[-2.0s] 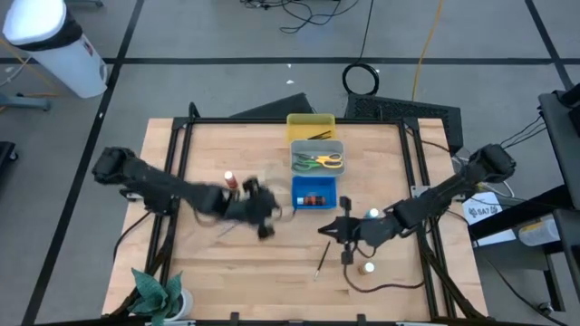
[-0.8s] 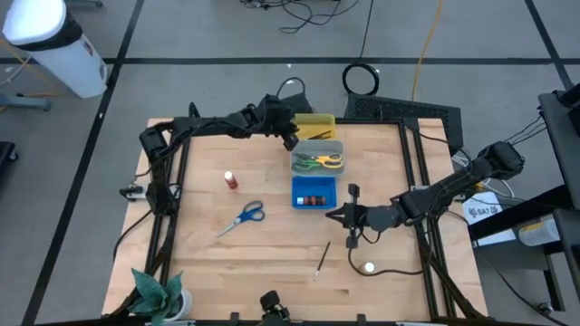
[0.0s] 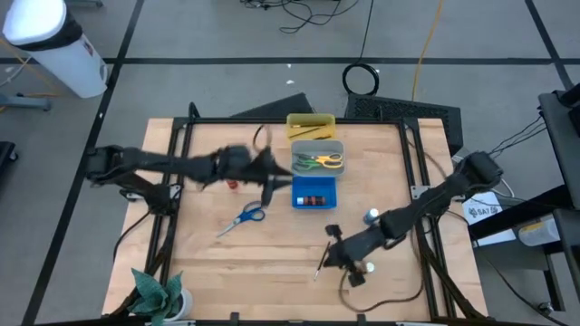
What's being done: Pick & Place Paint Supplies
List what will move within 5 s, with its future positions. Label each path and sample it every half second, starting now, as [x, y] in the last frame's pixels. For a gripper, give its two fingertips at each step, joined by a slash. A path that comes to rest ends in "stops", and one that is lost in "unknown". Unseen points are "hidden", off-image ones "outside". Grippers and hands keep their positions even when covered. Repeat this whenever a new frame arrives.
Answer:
black paintbrush with pale tip: [322, 260] hidden hidden [317, 248] stops
robot's left gripper: [295, 171]/[296, 178] [289, 192]/[289, 201] [293, 214]/[293, 222] [305, 248]/[306, 256] [307, 258]/[307, 259] [306, 256]/[306, 257] stops
robot's right gripper: [323, 265]/[323, 265] [320, 282]/[320, 282] [312, 270]/[312, 270] [313, 267]/[313, 267] [316, 266]/[316, 266] [314, 267]/[314, 267] [326, 256]/[326, 255] [334, 251]/[333, 245] [333, 250]/[333, 245] [330, 252]/[329, 246] [336, 249]/[336, 244]

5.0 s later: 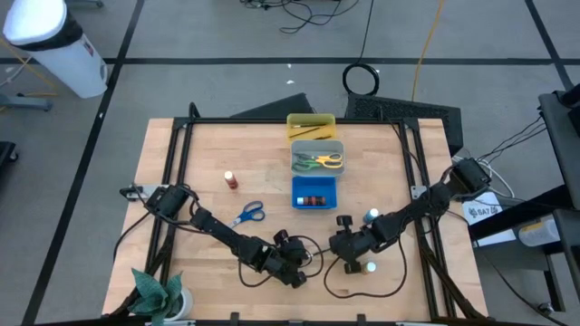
black paintbrush with pale tip: [318, 253] [316, 243] [315, 234] [313, 202] [314, 149] [313, 134] stops
robot's left gripper: [302, 256]/[302, 256] [303, 255]/[303, 256] [304, 253]/[304, 255] [282, 224]/[283, 226] [270, 199]/[271, 200] [276, 191]/[277, 193] [275, 177]/[276, 179] [275, 181]/[275, 182] stops
robot's right gripper: [336, 249]/[336, 244] [337, 247]/[337, 246] [329, 243]/[329, 243] [318, 205]/[318, 205] [320, 134]/[320, 134] [318, 133]/[319, 129] [338, 161]/[340, 152] [373, 209]/[374, 199] [370, 217]/[371, 208] [369, 219]/[369, 209] [360, 221]/[361, 212]

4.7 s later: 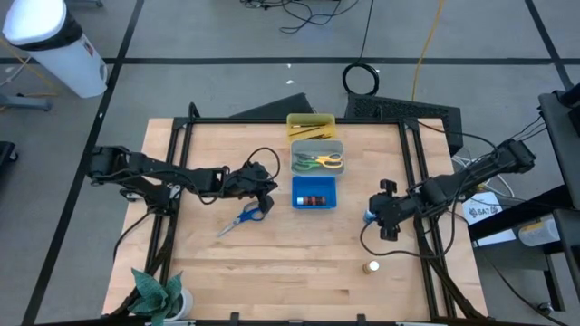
blue-handled scissors: [244, 217] [244, 217] [244, 217] [244, 217] [266, 231] [273, 237] [274, 238] [277, 239] [280, 241] stops
robot's left gripper: [277, 184]/[278, 185] [278, 184]/[279, 185] [273, 194]/[273, 196] [244, 201]/[246, 202] [277, 224]/[277, 226] [273, 235]/[273, 237] [250, 247]/[250, 248] [253, 250]/[254, 250] [255, 251]/[255, 251] stops
robot's right gripper: [369, 219]/[370, 209] [353, 222]/[353, 213] [345, 227]/[343, 212] [345, 228]/[343, 211] [345, 228]/[342, 211] [344, 228]/[342, 211] [316, 233]/[314, 216] [292, 234]/[290, 218] [291, 232]/[289, 217] [296, 237]/[294, 225] [300, 244]/[297, 233]

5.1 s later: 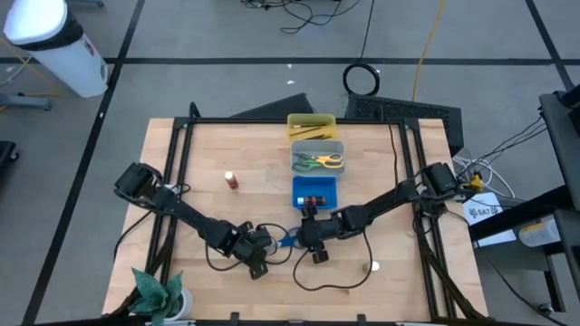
blue-handled scissors: [285, 242] [286, 242] [288, 243] [295, 216] [317, 170] [324, 154] [323, 158] stops
robot's left gripper: [258, 252]/[258, 252] [259, 252]/[259, 252] [259, 251]/[259, 251] [271, 228]/[271, 229] [278, 213]/[278, 215] [276, 207]/[277, 209] stops
robot's right gripper: [300, 242]/[297, 231] [302, 240]/[301, 234] [301, 238]/[300, 234] [306, 216]/[306, 211] [337, 161]/[338, 157] [336, 158]/[337, 154] [330, 164]/[336, 149] [368, 203]/[374, 187] [374, 217]/[381, 201] [373, 218]/[379, 204] [372, 216]/[374, 208]

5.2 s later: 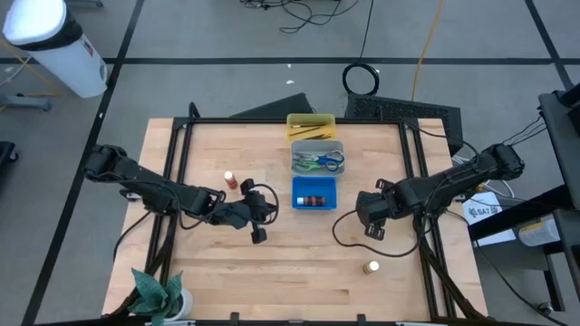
tan paint bottle: [371, 267] [371, 267] [371, 267] [371, 267] [371, 267] [371, 267] hidden hidden hidden hidden [349, 251]
robot's right gripper: [368, 215]/[370, 209] [336, 196]/[337, 190] [331, 183]/[332, 177] [326, 185]/[327, 177] [335, 185]/[337, 177] [361, 260]/[350, 251] [351, 278]/[343, 256] [372, 271]/[371, 252] [374, 275]/[373, 259] [372, 272]/[372, 263] [351, 254]/[350, 246]

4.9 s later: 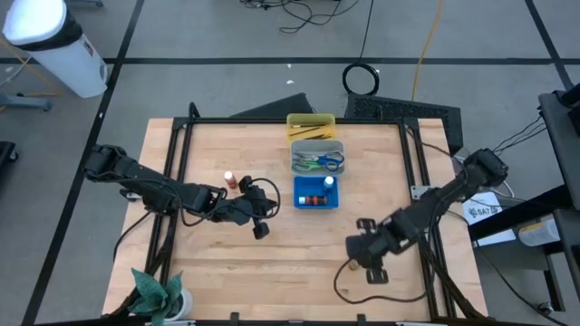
tan paint bottle: [355, 263] [326, 203] hidden hidden hidden hidden hidden [334, 201] stops
robot's left gripper: [278, 202]/[278, 204] [278, 202]/[278, 204] [277, 202]/[278, 204] [277, 202]/[278, 204] [277, 202]/[278, 204] [277, 202]/[278, 204] [275, 202]/[276, 205] [253, 175]/[260, 183] [226, 170]/[239, 178] [224, 173]/[235, 179] [226, 174]/[232, 178]
robot's right gripper: [360, 264]/[359, 257] [332, 206]/[332, 199] [335, 200]/[335, 193] [335, 199]/[334, 193] [337, 202]/[336, 196] [339, 204]/[337, 198] [334, 207]/[332, 193] [342, 199]/[344, 184] [344, 202]/[344, 188] stops

